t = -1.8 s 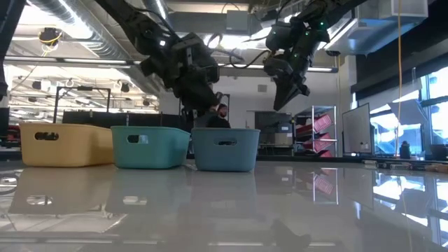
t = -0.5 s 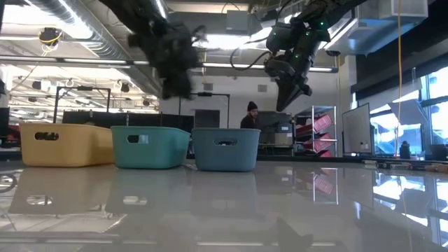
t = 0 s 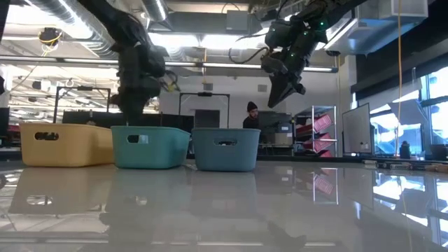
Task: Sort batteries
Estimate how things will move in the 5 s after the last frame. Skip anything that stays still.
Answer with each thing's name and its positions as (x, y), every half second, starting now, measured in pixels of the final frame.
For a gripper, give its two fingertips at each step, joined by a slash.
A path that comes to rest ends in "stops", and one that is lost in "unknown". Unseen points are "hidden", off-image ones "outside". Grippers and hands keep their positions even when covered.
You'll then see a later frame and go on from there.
robot's left gripper: (131, 125)/(136, 124) (104, 142)/(112, 143) (105, 142)/(113, 143) (114, 136)/(116, 140) (93, 144)/(93, 148) (95, 153)/(93, 157) (97, 155)/(95, 157) (99, 156)/(98, 157) (107, 154)/(107, 155) (152, 133)/(153, 132) (219, 107)/(219, 105)

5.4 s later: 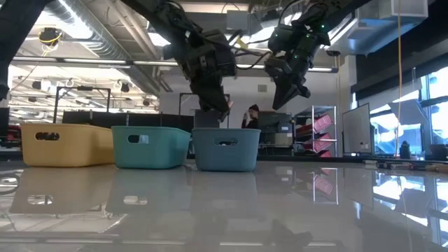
robot's left gripper: (226, 112)/(226, 110) (231, 136)/(232, 134) (223, 150)/(224, 148) (224, 146)/(227, 138) (211, 101)/(214, 87) (124, 115)/(125, 113) (98, 139)/(94, 139) (90, 144)/(84, 145) (83, 156)/(76, 157) (83, 158)/(82, 158) (102, 150)/(102, 150)
robot's right gripper: (275, 109)/(275, 109) (279, 110)/(279, 110) (278, 110)/(279, 110) (278, 110)/(279, 110) (280, 111)/(280, 111) (266, 104)/(267, 104) (267, 104)/(267, 104) (268, 105)/(268, 105) (277, 109)/(277, 109) stops

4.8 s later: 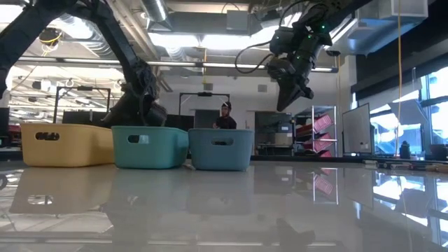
robot's left gripper: (92, 155)/(92, 155) (104, 135)/(104, 135) (85, 114)/(84, 113) (84, 142)/(83, 141) (73, 152)/(72, 152) (74, 153)/(72, 150) (130, 103)/(134, 103) (113, 135)/(112, 137) (100, 140)/(96, 140) (80, 147)/(73, 148) (80, 152)/(74, 152)

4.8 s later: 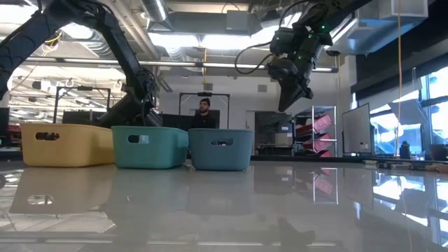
robot's left gripper: (79, 152)/(73, 152) (83, 154)/(77, 156) (81, 154)/(76, 155) (88, 145)/(82, 149) (92, 145)/(83, 147) (97, 143)/(98, 149) (104, 143)/(105, 145) (91, 145)/(83, 147) (86, 146)/(75, 149) (86, 151)/(75, 154) (84, 155)/(74, 157)
robot's right gripper: (280, 110)/(280, 110) (280, 111)/(280, 111) (281, 111)/(281, 111) (281, 111)/(281, 111) (284, 111)/(284, 111) (285, 111)/(285, 111) (284, 111)/(284, 111) (287, 112)/(287, 112) (287, 112)/(287, 112) (287, 112)/(287, 112) (292, 113)/(292, 113)

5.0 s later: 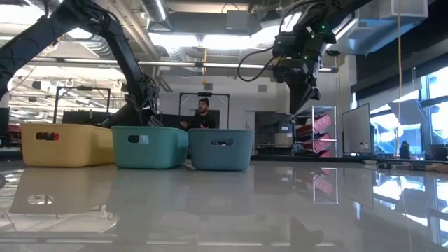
robot's left gripper: (84, 155)/(74, 157) (85, 155)/(77, 156) (96, 134)/(93, 137) (119, 111)/(122, 107) (85, 122)/(83, 115) (86, 131)/(84, 123) (89, 132)/(87, 126) (119, 108)/(121, 101) (186, 71)/(194, 60) (177, 78)/(182, 72) (180, 74)/(183, 69)
robot's right gripper: (292, 113)/(292, 113) (290, 113)/(290, 113) (288, 112)/(288, 112) (287, 112)/(287, 112) (286, 112)/(286, 112) (284, 111)/(284, 111) (284, 111)/(284, 111) (276, 102)/(276, 102) (267, 95)/(269, 96) (265, 95)/(271, 98) (254, 97)/(261, 101)

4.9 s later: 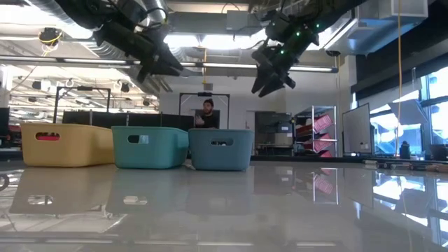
robot's left gripper: (180, 75)/(183, 70) (180, 75)/(183, 70) (179, 76)/(182, 71) (179, 76)/(183, 71) (176, 82)/(179, 77) (198, 86)/(201, 82) (229, 125)/(232, 122) (218, 141)/(221, 142) (217, 147)/(217, 147) (214, 159)/(213, 160) (208, 168)/(208, 168)
robot's right gripper: (253, 93)/(260, 97) (237, 117)/(243, 121) (237, 143)/(242, 146) (238, 151)/(243, 153) (239, 123)/(244, 126) (262, 95)/(267, 99) (289, 59)/(294, 64) (321, 63)/(329, 67) (323, 69)/(331, 77) stops

